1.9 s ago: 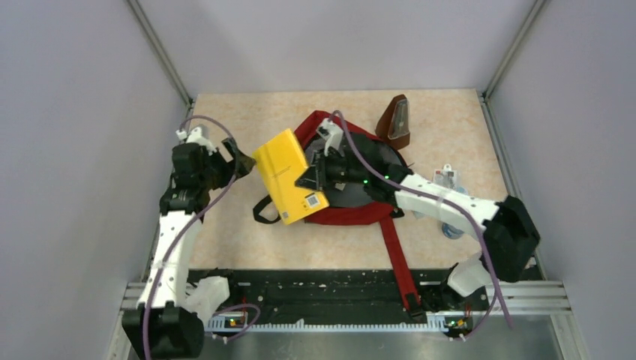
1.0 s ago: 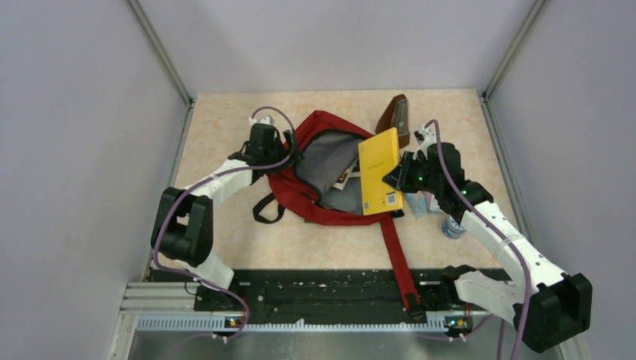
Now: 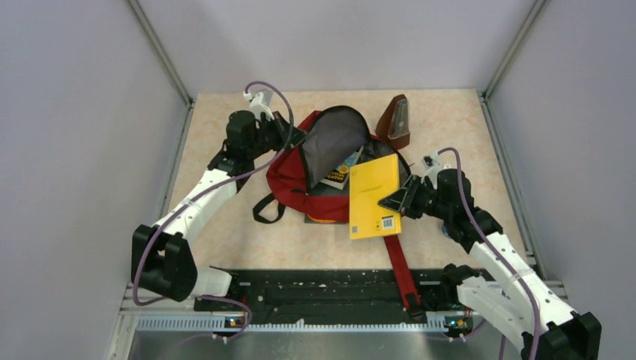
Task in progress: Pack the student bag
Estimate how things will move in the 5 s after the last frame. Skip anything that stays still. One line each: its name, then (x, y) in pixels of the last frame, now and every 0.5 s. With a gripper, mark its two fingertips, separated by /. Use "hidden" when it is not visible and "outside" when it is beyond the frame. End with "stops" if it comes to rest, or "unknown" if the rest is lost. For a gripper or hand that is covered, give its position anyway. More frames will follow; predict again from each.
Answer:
yellow book: (375, 197) (368, 193) (367, 186) (371, 181) (362, 163) (342, 159) (341, 166) (342, 167) (335, 163) (334, 164) hidden
robot's left gripper: (307, 134)/(307, 134) (316, 134)/(316, 134) (323, 137)/(323, 137) (325, 139)/(325, 139) (327, 140)/(327, 140) (328, 140)/(328, 140) (321, 137)/(321, 137) (319, 138)/(319, 138) (319, 138)/(319, 138) (306, 142)/(316, 141) (261, 159)/(281, 152)
robot's right gripper: (381, 201)/(382, 202) (372, 200)/(373, 201) (374, 188)/(375, 190) (378, 183)/(379, 185) (369, 165)/(370, 167) (339, 159)/(340, 161) (342, 161)/(355, 173) (354, 169)/(362, 173) (339, 165)/(339, 165) (343, 168)/(355, 170) (367, 172)/(388, 174)

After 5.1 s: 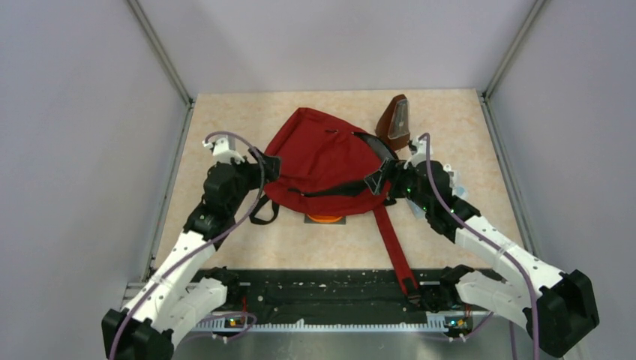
orange ring on grey square base: (324, 213) (324, 213) (324, 213) (324, 213) (324, 213) (324, 213) (324, 213) (324, 213) (326, 214) (333, 220) (339, 224)
robot's left gripper: (260, 165)/(280, 159) (279, 198)/(293, 195) (286, 191)/(294, 188) (293, 186)/(295, 186) (298, 189)/(298, 189) (297, 194)/(297, 194) (296, 197)/(296, 197) (296, 199)/(296, 199) (304, 203)/(304, 203) (345, 211)/(345, 211) (343, 205)/(354, 207)
robot's right gripper: (366, 177)/(387, 177) (361, 190)/(379, 186) (360, 190)/(377, 187) (359, 191)/(375, 188) (361, 192)/(377, 190) (369, 199)/(387, 203) (368, 189)/(382, 196) (371, 190)/(387, 200) (364, 193)/(364, 193) (363, 190)/(363, 190) (365, 185)/(379, 190)

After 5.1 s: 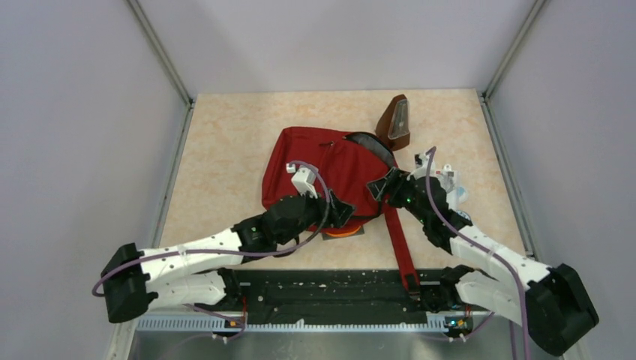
red backpack: (327, 178) (328, 180) (328, 180) (328, 180) (326, 172) (314, 165) (312, 163) (312, 163) (311, 163) (311, 167) (309, 168)
robot's left gripper: (337, 203)/(354, 206) (280, 204)/(298, 195) (270, 219)/(284, 205) (281, 218)/(283, 215) (273, 199)/(273, 199) (253, 174)/(253, 174) (261, 168)/(275, 165) (308, 186)/(322, 198) (341, 191)/(352, 208) (348, 202)/(348, 202) (342, 204)/(342, 204)
robot's right gripper: (369, 183)/(384, 187) (350, 216)/(363, 208) (341, 230)/(353, 222) (340, 220)/(340, 220) (358, 210)/(358, 210) (363, 206)/(363, 206) (358, 207)/(358, 207) (358, 205)/(358, 205) (361, 204)/(361, 204) (367, 202)/(367, 202) (371, 190)/(371, 190)

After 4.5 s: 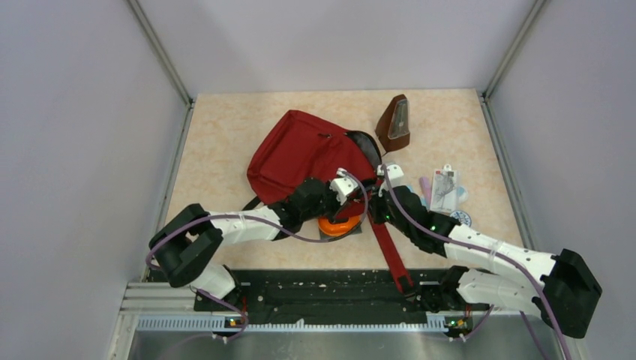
red backpack: (311, 167) (309, 168) (307, 169) (306, 170) (305, 171) (305, 171) (303, 172) (299, 179) stops
orange ring on grey square base: (339, 225) (334, 227) (329, 229) (327, 230) (326, 231) (326, 231) (325, 233) (314, 245) stops
robot's left gripper: (348, 202)/(348, 202) (343, 204)/(343, 204) (330, 209)/(330, 209) (328, 213)/(328, 213) (328, 214)/(328, 214) (327, 211)/(327, 211) (315, 208)/(315, 208) (283, 211)/(291, 214) (299, 199)/(320, 209) (316, 219)/(329, 224) (311, 231)/(317, 233)
robot's right gripper: (367, 202)/(367, 202) (371, 190)/(371, 190) (364, 189)/(365, 189) (342, 217)/(352, 209) (334, 216)/(342, 208) (343, 196)/(343, 196) (367, 182)/(367, 182) (366, 176)/(366, 176) (348, 193)/(359, 189) (354, 218)/(364, 216) (344, 212)/(357, 204)

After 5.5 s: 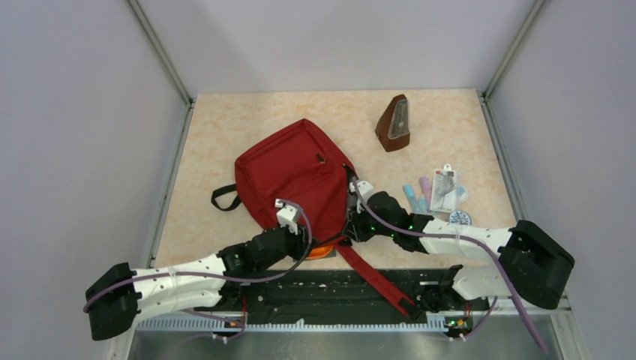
robot's left gripper: (311, 237)/(317, 240) (321, 235)/(335, 245) (326, 236)/(332, 240) (332, 237)/(335, 239) stops
robot's right gripper: (344, 231)/(346, 229) (343, 232)/(351, 227) (349, 213)/(361, 208) (341, 216)/(348, 213) (343, 217)/(351, 217) (345, 218)/(351, 218) (349, 221)/(354, 221) (352, 225)/(358, 221) (352, 233)/(360, 227) (349, 220)/(359, 211) (348, 227)/(358, 215)

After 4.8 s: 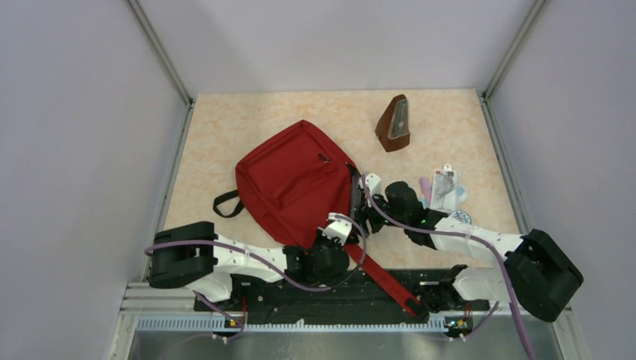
robot's left gripper: (334, 238)/(335, 238) (334, 238)/(335, 238) (333, 238)/(334, 239) (332, 238)/(333, 239) (332, 239)/(332, 239) (326, 240)/(327, 240) (318, 237)/(318, 237) (304, 232)/(316, 235) (319, 203)/(342, 209) (343, 197)/(361, 203) (350, 205)/(350, 205)
robot's right gripper: (348, 225)/(358, 214) (345, 231)/(354, 218) (341, 230)/(344, 226) (346, 227)/(346, 227) (353, 220)/(353, 220) (356, 208)/(356, 208) (363, 187)/(363, 187) (355, 175)/(355, 175) (356, 179)/(356, 179) (359, 185)/(359, 185) (361, 185)/(361, 185)

